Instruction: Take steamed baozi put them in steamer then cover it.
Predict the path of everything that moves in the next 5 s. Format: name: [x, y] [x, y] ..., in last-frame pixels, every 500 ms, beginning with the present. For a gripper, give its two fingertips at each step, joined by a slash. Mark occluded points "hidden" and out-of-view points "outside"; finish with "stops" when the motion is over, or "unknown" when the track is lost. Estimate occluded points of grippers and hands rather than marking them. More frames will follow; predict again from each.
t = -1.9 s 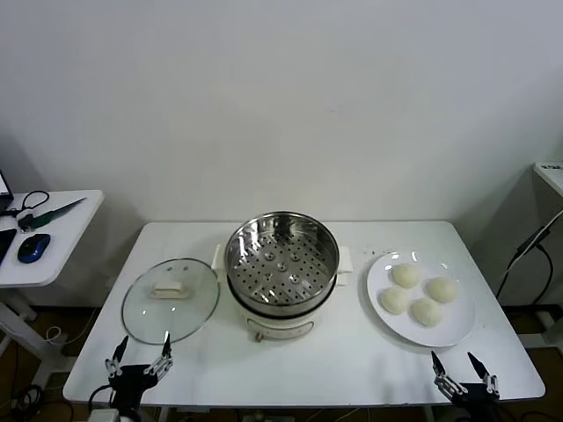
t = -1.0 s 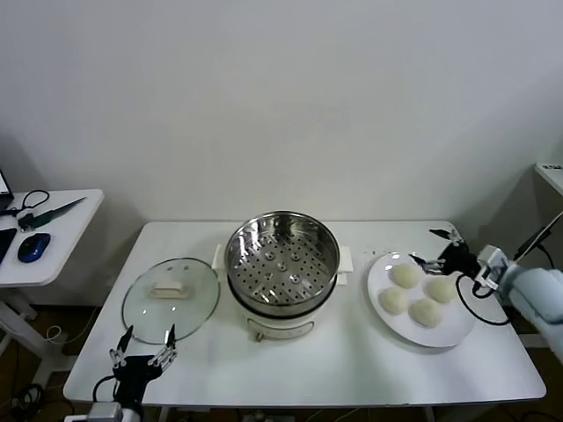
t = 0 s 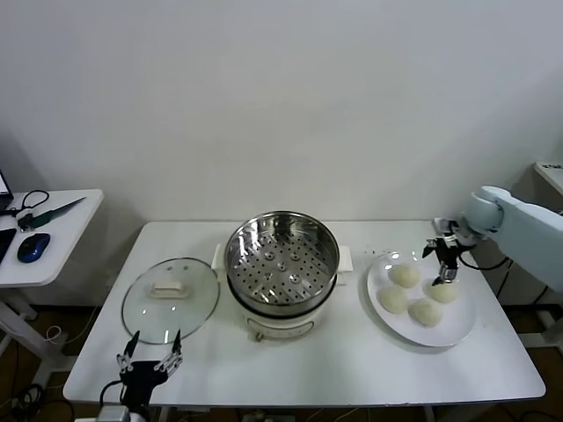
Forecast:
white baozi: [406, 275] [404, 270] [403, 265] [401, 260] [348, 244] [295, 229] [288, 234] [281, 240] stops
right gripper: [432, 285]/[422, 257] [423, 280]/[414, 254] [413, 276]/[405, 252] [404, 272]/[397, 250] [358, 251]/[339, 234] [312, 231]/[281, 219] [307, 235]/[274, 221] [302, 239]/[266, 223] [343, 229]/[315, 209] [408, 284]/[395, 254] [399, 308]/[393, 279]

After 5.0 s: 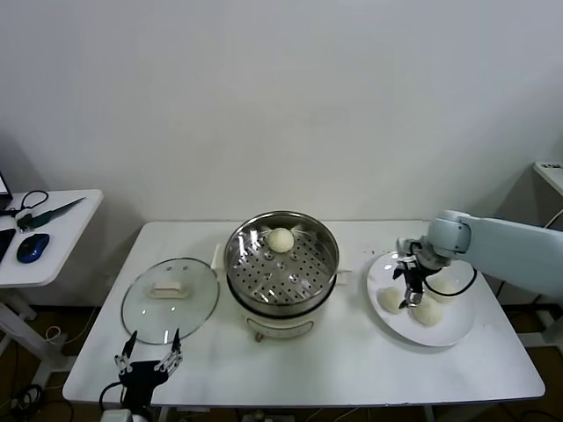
white baozi: [394, 300] [393, 300] [387, 281] [353, 226] [280, 234] [258, 259] [253, 265] stops
right gripper: [399, 308]/[393, 279] [396, 308]/[392, 285] [390, 290]/[386, 269] [358, 235]/[352, 213] [285, 243]/[279, 220] [261, 268]/[254, 246] [277, 276]/[263, 253] [372, 283]/[357, 255] [433, 298]/[420, 267] [438, 320]/[428, 288] [433, 323]/[426, 296]

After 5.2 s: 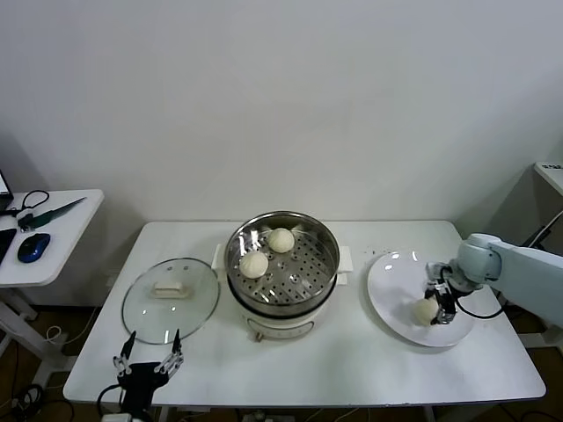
white baozi: [427, 311] [418, 267] [347, 250] [311, 253] [298, 268] [286, 283] [281, 289] stops
white baozi: hidden [442, 289] [442, 289] [442, 289] [442, 289] [442, 289] [442, 289] [442, 289] [442, 289] [442, 285] [420, 274]
right gripper: [431, 323]/[425, 298] [423, 277]/[414, 256] [360, 252]/[337, 238] [339, 242]/[308, 229] [345, 240]/[312, 226] [350, 238]/[315, 223] [383, 254]/[354, 234] [433, 282]/[415, 256] [453, 298]/[441, 271] [447, 298]/[438, 273] [424, 287]/[416, 262]

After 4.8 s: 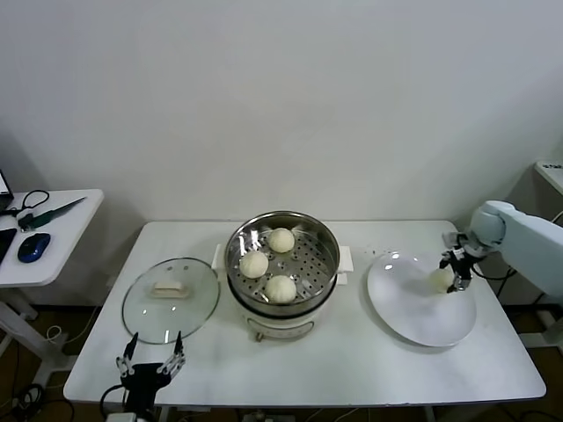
white baozi: [443, 280] [385, 266] [326, 252] [310, 258] stops
left gripper: [137, 331]/[180, 331] [137, 328]/[180, 327] [136, 325]/[180, 324] [136, 323]/[179, 322] [135, 323]/[179, 322] [132, 314]/[175, 312] [125, 302]/[169, 301] [117, 292]/[163, 294] [120, 286]/[155, 297] [145, 293]/[158, 309] [158, 277]/[163, 295]
right gripper: [447, 292]/[439, 268] [389, 279]/[382, 253] [332, 266]/[325, 239] [316, 269]/[309, 244] [311, 271]/[304, 243] [316, 223]/[320, 193] [339, 203]/[357, 180] [373, 209]/[403, 198] [404, 300]/[437, 298] [400, 339]/[435, 338] [401, 351]/[437, 350]

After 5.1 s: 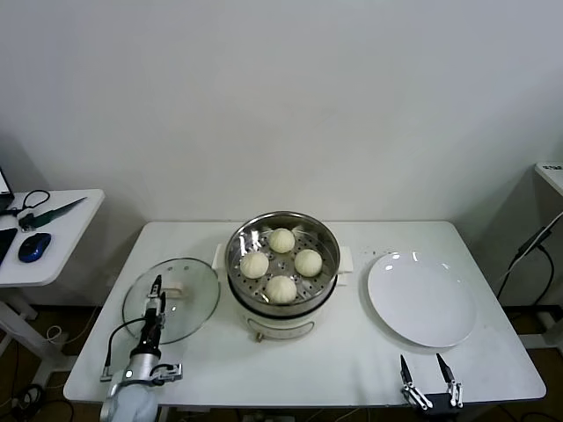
glass lid with white handle: [171, 301] [171, 301] [168, 299] [154, 285] [156, 253] [204, 240] [267, 248] [281, 252] [282, 255] stops
left gripper: [160, 274]/[164, 292] [162, 268]/[164, 288] [162, 272]/[162, 283] [147, 259]/[147, 270] [144, 224]/[145, 236] [190, 208]/[191, 221] [256, 213]/[256, 225] [271, 216]/[271, 229] [272, 219]/[272, 233] [274, 223]/[274, 237] [267, 223]/[272, 244]
right gripper: [401, 353]/[437, 353] [403, 355]/[439, 355] [403, 353]/[440, 352] [404, 351]/[441, 351] [401, 350]/[438, 350] [401, 347]/[438, 346] [403, 344]/[440, 343] [406, 343]/[443, 343] stops

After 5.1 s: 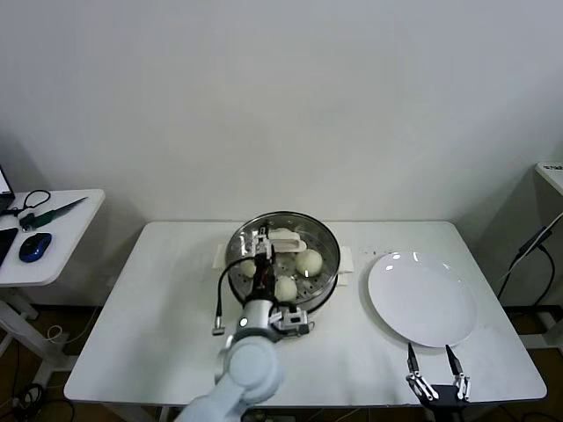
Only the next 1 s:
left gripper: [266, 222]/[272, 245] [216, 220]/[246, 245] [156, 270]/[194, 279]

